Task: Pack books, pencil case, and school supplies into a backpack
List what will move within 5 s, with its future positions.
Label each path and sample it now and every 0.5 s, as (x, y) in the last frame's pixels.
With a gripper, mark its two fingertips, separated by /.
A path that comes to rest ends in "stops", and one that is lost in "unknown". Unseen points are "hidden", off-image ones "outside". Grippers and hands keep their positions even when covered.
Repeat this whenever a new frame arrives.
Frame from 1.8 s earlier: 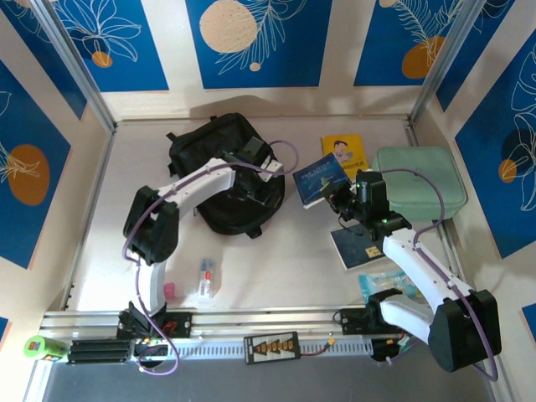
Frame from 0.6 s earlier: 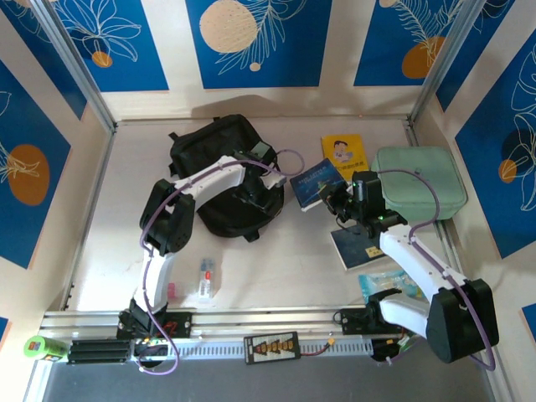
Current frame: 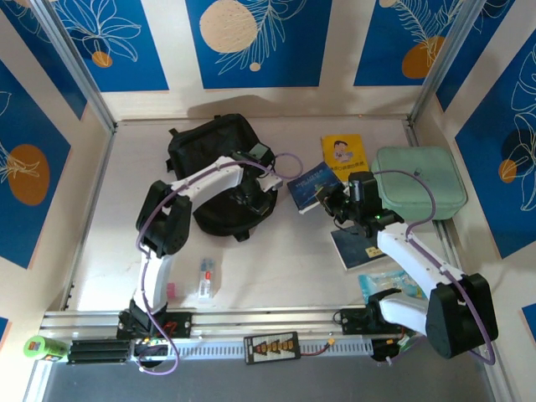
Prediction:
black backpack: (223, 175) (226, 176) (234, 177) (235, 178) (236, 177) (236, 177) (239, 178) (250, 181) (256, 181) stops
blue illustrated book: (315, 187) (313, 183) (301, 185) (286, 190) (282, 184) (285, 183) (284, 185) (276, 191) (272, 182) (265, 177) (259, 174)
left gripper: (263, 212)/(260, 214) (265, 199)/(261, 201) (273, 178)/(271, 180) (269, 187)/(267, 190) (259, 204)/(256, 206) (250, 199)/(246, 202) (242, 190)/(239, 193) (241, 167)/(238, 169) (244, 166)/(241, 169) (247, 163)/(244, 166) (250, 162)/(247, 164)
right gripper: (317, 192)/(318, 196) (317, 189)/(317, 193) (307, 198)/(307, 202) (291, 198)/(292, 203) (288, 191)/(289, 195) (290, 190)/(291, 194) (290, 191)/(291, 195) (282, 195)/(283, 199) (278, 184)/(280, 188) (273, 180)/(275, 184) (267, 176)/(270, 182)

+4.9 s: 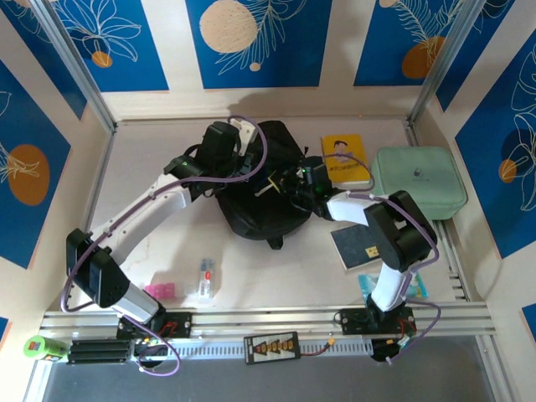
black backpack: (256, 180) (253, 176) (245, 181) (236, 188) (236, 188) (236, 188) stops
blue illustrated book: (260, 173) (253, 176) (245, 182) (235, 188) hidden hidden hidden hidden hidden hidden hidden
yellow book: (345, 158) (345, 158) (345, 158) (345, 158) (345, 159) (338, 172) (321, 198) (316, 207) (316, 207) (312, 207) (309, 207)
left gripper: (250, 161)/(247, 163) (250, 166)/(248, 168) (235, 177)/(233, 180) (216, 189)/(214, 193) (231, 184)/(229, 192) (248, 178)/(246, 189) (269, 178)/(267, 187) (299, 193)/(297, 199) (310, 211)/(308, 215) (303, 218)/(300, 222) (299, 220)/(296, 224)
right gripper: (269, 177)/(271, 181) (260, 174)/(269, 189) (279, 165)/(289, 178) (305, 155)/(315, 162) (311, 157)/(326, 169) (308, 170)/(326, 187) (297, 191)/(318, 212) (314, 194)/(330, 212) (324, 200)/(341, 215) (320, 209)/(339, 222) (319, 211)/(335, 222)

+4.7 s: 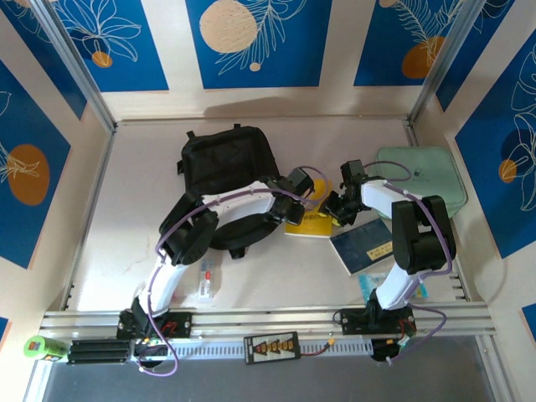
yellow book: (310, 208) (309, 207) (308, 206) (304, 198) (295, 182) (286, 173) (278, 174) (271, 170) (246, 160) (245, 143) (257, 150)
left gripper: (299, 220)/(296, 224) (299, 221)/(296, 224) (299, 221)/(296, 224) (294, 211)/(291, 216) (281, 185)/(278, 194) (272, 165)/(266, 180) (266, 158)/(258, 177) (249, 159)/(249, 166) (228, 156)/(227, 160) (225, 148)/(224, 152) (227, 154)/(219, 165)
right gripper: (319, 212)/(338, 224) (320, 211)/(333, 221) (320, 210)/(329, 217) (318, 203)/(323, 209) (310, 187)/(313, 192) (302, 178)/(303, 183) (295, 180)/(296, 184) (291, 179)/(295, 187) (275, 178)/(284, 197) (260, 163)/(259, 184) (271, 167)/(271, 181)

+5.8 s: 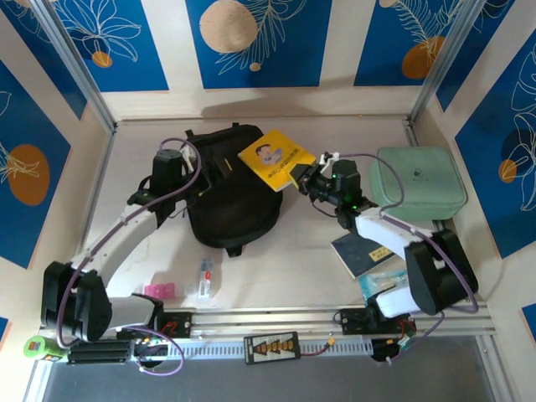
black backpack: (231, 186) (231, 186) (231, 186) (231, 186) (231, 186) (233, 184) (237, 185) (236, 186) (242, 184) (248, 183) (249, 181)
yellow book: (276, 160) (298, 162) (315, 167) (317, 170) (318, 171) (327, 172) (316, 182) (314, 187) (306, 191) (292, 188) (276, 178)
left gripper: (229, 163)/(212, 186) (248, 200)/(233, 212) (264, 224)/(251, 228) (265, 226)/(251, 231) (261, 226)/(255, 228) (264, 210)/(260, 213) (273, 181)/(269, 184) (276, 174)/(273, 177) (284, 165)/(281, 169) (289, 160)/(286, 164) (286, 159)/(282, 162)
right gripper: (290, 173)/(291, 177) (309, 175)/(310, 179) (322, 179)/(323, 183) (324, 182)/(325, 186) (325, 183)/(326, 187) (333, 184)/(334, 188) (323, 194)/(324, 198) (319, 200)/(320, 204) (313, 203)/(314, 208) (301, 199)/(302, 203) (287, 188)/(288, 192)

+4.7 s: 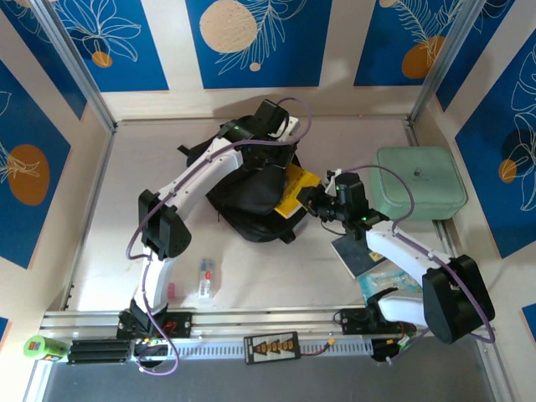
black backpack: (248, 183) (249, 181) (248, 179) (246, 180) (239, 184) (232, 188) stops
yellow book: (286, 185) (268, 175) (248, 171) (245, 173) hidden hidden hidden hidden hidden hidden hidden
navy book with tan label: (367, 248) (367, 248) (367, 248) (367, 248) (367, 248) (367, 248) (358, 244) (343, 239) (328, 233) (322, 230) (321, 230)
left gripper: (289, 161)/(286, 164) (283, 158)/(280, 161) (276, 157)/(273, 160) (266, 158)/(263, 162) (262, 161)/(259, 169) (258, 165)/(255, 176) (268, 174)/(265, 185) (288, 187)/(285, 195) (308, 200)/(304, 205) (314, 212)/(311, 216) (313, 222)/(309, 226)
right gripper: (296, 195)/(297, 199) (279, 184)/(280, 188) (262, 178)/(264, 184) (271, 184)/(276, 198) (301, 198)/(312, 215) (331, 212)/(347, 232) (341, 220)/(359, 241) (339, 224)/(355, 244) (336, 228)/(351, 247) (334, 230)/(348, 249) (332, 230)/(345, 247)

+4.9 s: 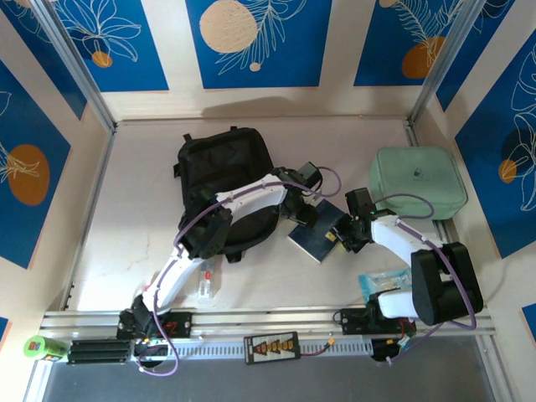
navy book with tan label: (322, 230) (320, 229) (321, 228) (322, 219) (309, 197) (295, 191) (281, 185) (255, 163) (251, 156) (248, 152) (249, 162)
left gripper: (312, 222)/(309, 225) (314, 224)/(310, 227) (315, 223)/(312, 226) (314, 206)/(310, 211) (287, 167)/(282, 177) (281, 169)/(277, 176) (275, 171)/(272, 176) (247, 155)/(245, 159) (241, 152)/(239, 156) (237, 150)/(234, 153) (237, 156)/(234, 161)
right gripper: (332, 230)/(346, 249) (333, 228)/(342, 242) (331, 228)/(338, 237) (335, 216)/(338, 221) (327, 200)/(330, 205) (315, 193)/(320, 201) (302, 185)/(310, 196) (273, 181)/(284, 199) (260, 168)/(265, 187) (253, 172)/(256, 186) (252, 173)/(254, 178)

